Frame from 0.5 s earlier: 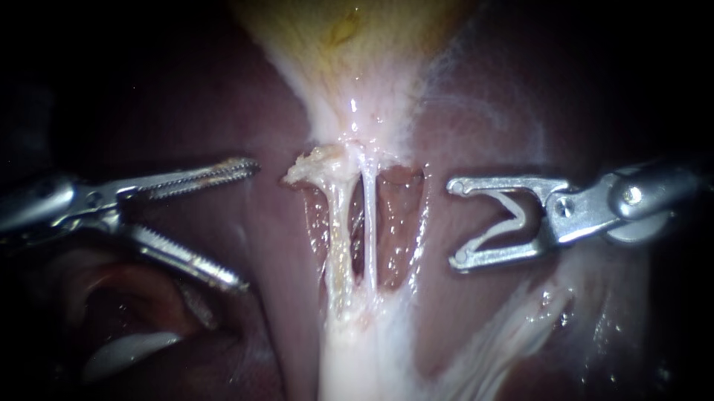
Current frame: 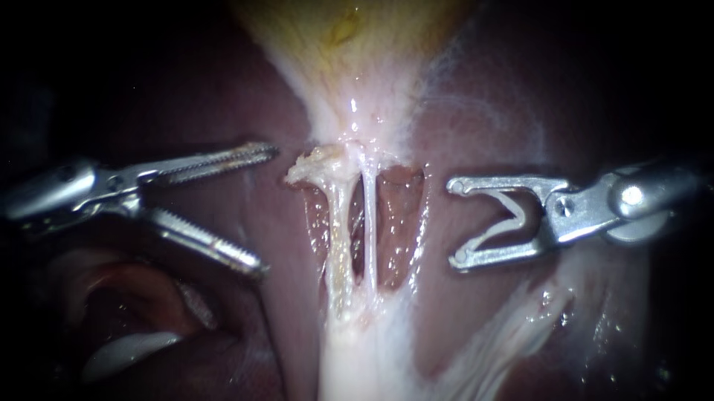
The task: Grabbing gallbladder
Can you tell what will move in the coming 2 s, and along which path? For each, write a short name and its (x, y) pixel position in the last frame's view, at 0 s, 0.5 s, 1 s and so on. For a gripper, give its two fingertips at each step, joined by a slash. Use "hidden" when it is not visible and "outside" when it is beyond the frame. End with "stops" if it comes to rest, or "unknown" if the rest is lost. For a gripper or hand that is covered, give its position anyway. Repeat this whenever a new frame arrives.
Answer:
left gripper: (277, 149)/(267, 272) (304, 143)/(299, 240) (332, 145)/(334, 195) (322, 168)/(324, 177) (296, 151)/(297, 162)

